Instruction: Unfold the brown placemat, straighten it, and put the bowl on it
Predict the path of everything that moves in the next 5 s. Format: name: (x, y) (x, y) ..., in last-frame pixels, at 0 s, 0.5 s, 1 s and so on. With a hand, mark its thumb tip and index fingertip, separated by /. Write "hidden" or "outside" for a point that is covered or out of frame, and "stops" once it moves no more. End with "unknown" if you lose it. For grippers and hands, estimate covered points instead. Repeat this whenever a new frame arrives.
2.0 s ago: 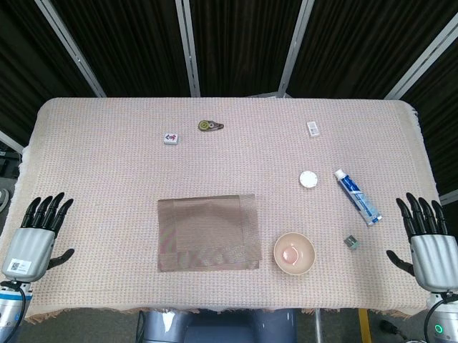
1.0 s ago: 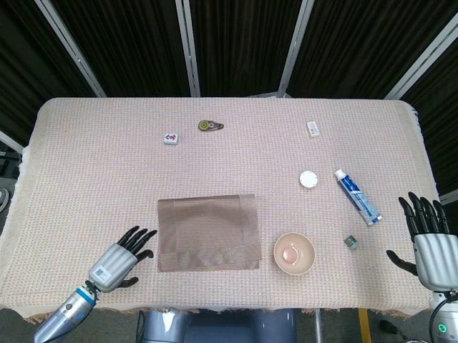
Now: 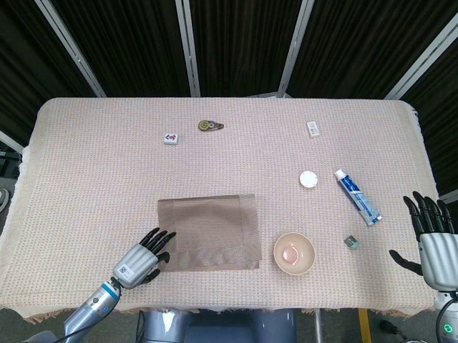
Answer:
brown placemat: (209, 233) (209, 233) (209, 233) (210, 231) (208, 229) (207, 202) stops
beige bowl: (294, 254) (294, 254) (294, 254) (294, 254) (294, 254) (294, 254) (294, 254) (294, 254) (294, 254) (295, 252) (296, 244)
left robot hand: (159, 270)/(167, 262) (163, 269)/(170, 262) (166, 267)/(170, 264) (171, 251)/(173, 249) (179, 184)/(182, 182) (152, 151)/(152, 148) (149, 162)/(145, 116) (128, 182)/(124, 132) (90, 220)/(80, 167) (80, 225)/(68, 172) (79, 225)/(67, 172)
right robot hand: (390, 251)/(404, 197) (391, 250)/(406, 196) (392, 250)/(407, 196) (392, 249)/(408, 195) (398, 244)/(416, 190) (394, 242)/(409, 189) (391, 244)/(404, 191) (362, 267)/(359, 214) (336, 284)/(315, 238) (314, 278)/(302, 257) (302, 265)/(300, 259)

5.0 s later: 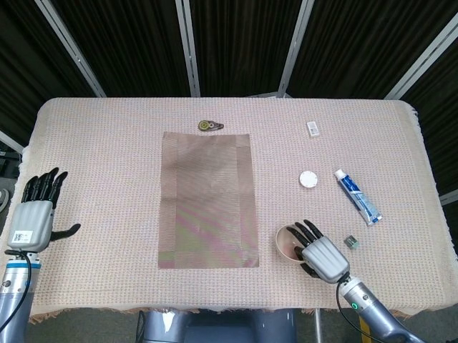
beige bowl: (296, 244) (312, 200) (335, 144) (330, 142) (324, 154) stops
left robot hand: (79, 225)/(67, 172) (84, 226)/(73, 174) (82, 223)/(70, 171) (81, 223)/(69, 171) (86, 225)/(75, 173) (90, 226)/(80, 174) (90, 226)/(78, 173) (84, 225)/(71, 172) stops
right robot hand: (301, 264)/(300, 259) (312, 222)/(313, 217) (332, 166)/(333, 157) (329, 160)/(330, 151) (324, 171)/(322, 154) (317, 184)/(308, 144) (290, 246)/(263, 216) (247, 262)/(227, 249) (242, 261)/(225, 248) (240, 259)/(224, 245) (239, 256)/(226, 244)

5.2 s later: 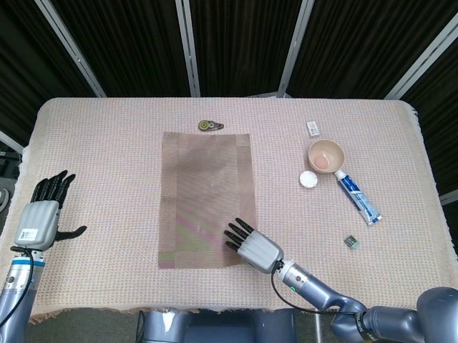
brown placemat: (208, 201) (210, 206) (232, 217) (254, 217) (257, 213) stops
left robot hand: (86, 227)/(74, 174) (87, 228)/(76, 176) (87, 230)/(77, 177) (87, 230)/(76, 178) (88, 231)/(78, 178) (105, 233)/(103, 182) (136, 224)/(143, 186) (169, 211)/(185, 189) (175, 211)/(190, 192) (180, 208)/(191, 198) (184, 209)/(191, 203)
right robot hand: (238, 255)/(226, 243) (243, 263)/(233, 253) (279, 261)/(271, 253) (315, 238)/(309, 230) (318, 220)/(300, 200) (356, 227)/(355, 182) (372, 230)/(383, 181) (380, 232)/(399, 182) (380, 231)/(400, 180) stops

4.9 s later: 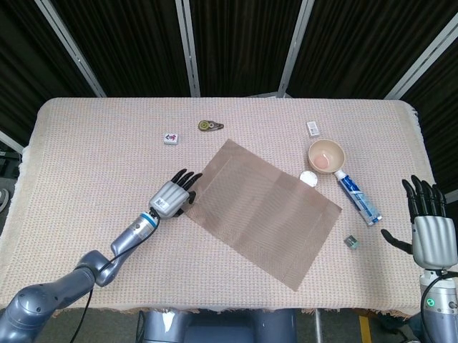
brown placemat: (258, 214) (258, 214) (255, 218) (241, 229) (228, 239) (224, 241) stops
left robot hand: (183, 209)/(190, 202) (185, 208)/(190, 204) (182, 219)/(185, 215) (168, 248)/(172, 245) (159, 271)/(162, 268) (152, 270)/(158, 252) (142, 260)/(154, 215) (102, 229)/(98, 177) (88, 219)/(79, 166) stops
right robot hand: (381, 230)/(402, 180) (382, 231)/(404, 181) (382, 232)/(405, 182) (380, 234)/(402, 183) (377, 236)/(399, 185) (376, 236)/(396, 186) (375, 236)/(392, 185) (354, 220)/(358, 170) (331, 200)/(329, 153) (330, 188)/(327, 152) (327, 180)/(326, 166)

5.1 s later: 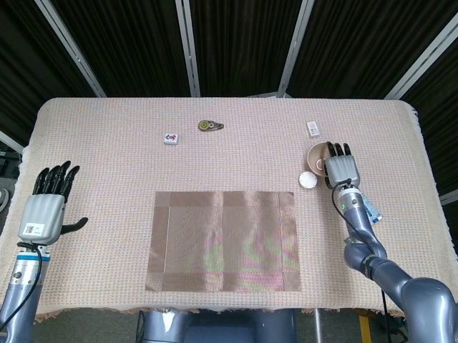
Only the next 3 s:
beige bowl: (325, 159) (320, 152) (266, 194) (225, 233) stops
left robot hand: (87, 219)/(79, 166) (92, 221)/(84, 169) (98, 226)/(94, 173) (94, 225)/(88, 172) (92, 226)/(86, 173) (88, 230)/(80, 178) (81, 234)/(71, 183)
right robot hand: (326, 179)/(326, 169) (318, 173)/(318, 163) (273, 215)/(270, 207) (239, 249)/(226, 238) (243, 251)/(221, 233) (284, 247)/(257, 210) (330, 236)/(316, 189)

